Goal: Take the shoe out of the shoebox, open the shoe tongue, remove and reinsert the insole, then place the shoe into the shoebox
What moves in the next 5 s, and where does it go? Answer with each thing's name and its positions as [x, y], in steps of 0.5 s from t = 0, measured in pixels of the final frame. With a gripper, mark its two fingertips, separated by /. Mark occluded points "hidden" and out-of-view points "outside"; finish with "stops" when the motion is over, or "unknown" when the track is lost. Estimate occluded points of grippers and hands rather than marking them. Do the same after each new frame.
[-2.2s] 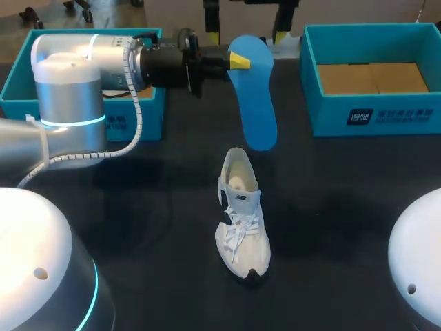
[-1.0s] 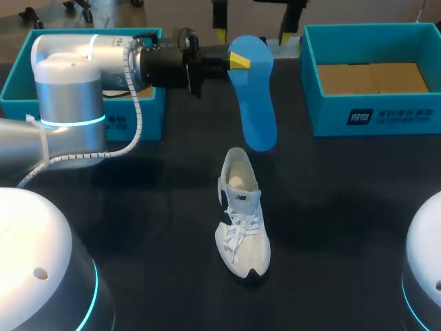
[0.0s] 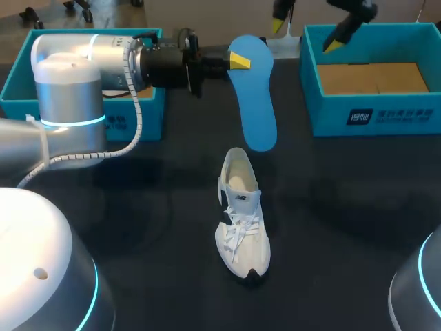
black and blue insole: [254, 92] [254, 92] [254, 92] [254, 92] [254, 85] [253, 76] [253, 67] [253, 57] [253, 47] [252, 50] [247, 56]
robot's left gripper: [249, 67]/[249, 65] [249, 67]/[249, 65] [249, 67]/[249, 65] [249, 67]/[249, 65] [249, 67]/[249, 65] [251, 62]/[251, 60] [250, 55]/[250, 54] [251, 52]/[251, 52] [251, 51]/[251, 53] [249, 53]/[249, 56] [243, 58]/[243, 61]
robot's right gripper: [278, 33]/[322, 50] [290, 32]/[325, 58] [301, 40]/[322, 73] [305, 52]/[313, 82] [309, 59]/[309, 90] stops

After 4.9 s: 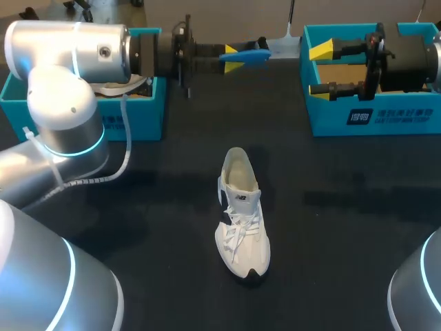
black and blue insole: [247, 54] [244, 61] [246, 64] [249, 66] [259, 65] [268, 64] [270, 65] [269, 67] [271, 60] [263, 52] [254, 45]
robot's left gripper: [244, 59]/[244, 62] [240, 62]/[240, 64] [238, 68]/[237, 70] [247, 68]/[247, 69] [261, 67]/[260, 68] [267, 64]/[267, 66] [268, 66]/[268, 68] [259, 55]/[256, 78] [221, 49]/[219, 91] [194, 64]/[193, 107] [187, 95]/[189, 133]
robot's right gripper: [309, 58]/[309, 89] [309, 59]/[309, 89] [309, 58]/[309, 89] [284, 62]/[286, 94] [268, 69]/[270, 84] [265, 76]/[265, 83] [267, 79]/[267, 81] [265, 80]/[265, 82] [267, 76]/[267, 77] [259, 73]/[259, 74] [249, 68]/[249, 68]

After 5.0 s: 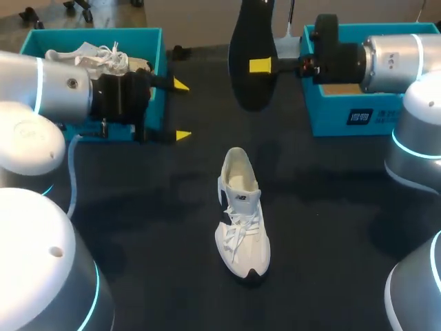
black and blue insole: [254, 45] [252, 47] [252, 47] [252, 49] [251, 54] [252, 61] [252, 81] [246, 96] [246, 104] [247, 112] [245, 118]
robot's left gripper: [187, 95]/[189, 133] [188, 95]/[189, 134] [188, 95]/[190, 134] [191, 105]/[190, 142] [192, 121]/[188, 154] [199, 143]/[193, 175] [208, 154]/[202, 186] [218, 156]/[212, 188] [219, 157]/[213, 189] [221, 153]/[214, 185] [221, 154]/[216, 186]
robot's right gripper: [249, 68]/[249, 68] [248, 70]/[248, 70] [248, 70]/[248, 70] [249, 72]/[249, 72] [246, 80]/[246, 80] [247, 86]/[247, 86] [248, 113]/[248, 113] [241, 126]/[241, 126] [241, 131]/[241, 131] [244, 140]/[244, 140] [243, 146]/[243, 145]

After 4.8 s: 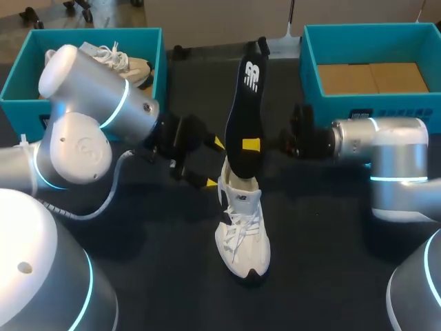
black and blue insole: [246, 117] [245, 118] [239, 120] [238, 124] [237, 134] [238, 145] [238, 149] [238, 151] stops
robot's right gripper: [243, 145]/[242, 144] [241, 144]/[241, 144] [236, 146]/[236, 146] [235, 152]/[235, 151] [235, 162]/[235, 161] [235, 172]/[235, 172] [238, 183]/[238, 183] [238, 180]/[238, 180] [238, 179]/[238, 175] [237, 176]/[238, 172] [239, 168]/[240, 163]

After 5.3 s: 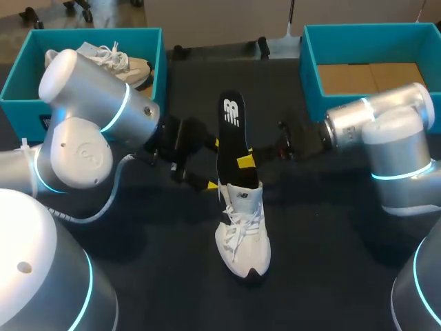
black and blue insole: [236, 153] [238, 156] [239, 159] [240, 167] [240, 177] [240, 178] [241, 180] [241, 187] [241, 194] [239, 195] [240, 206]
robot's right gripper: [238, 164]/[239, 161] [230, 166]/[231, 162] [234, 166]/[234, 166] [236, 181]/[236, 180] [236, 194]/[237, 194] [237, 182]/[239, 178] [237, 178]/[237, 177] [239, 194]/[239, 194] [238, 185]/[239, 182] [236, 177]/[236, 177] [237, 193]/[237, 193]

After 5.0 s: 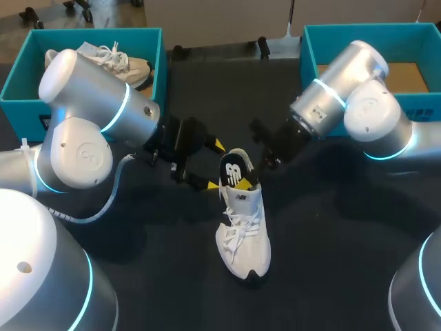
robot's right gripper: [237, 193]/[237, 193] [235, 188]/[236, 186] [236, 177]/[237, 177] [238, 179]/[238, 179] [239, 187]/[239, 187] [237, 184]/[240, 183] [236, 188]/[240, 185] [237, 197]/[240, 194] [239, 193]/[239, 193] [241, 194]/[241, 194] [239, 208]/[240, 208]

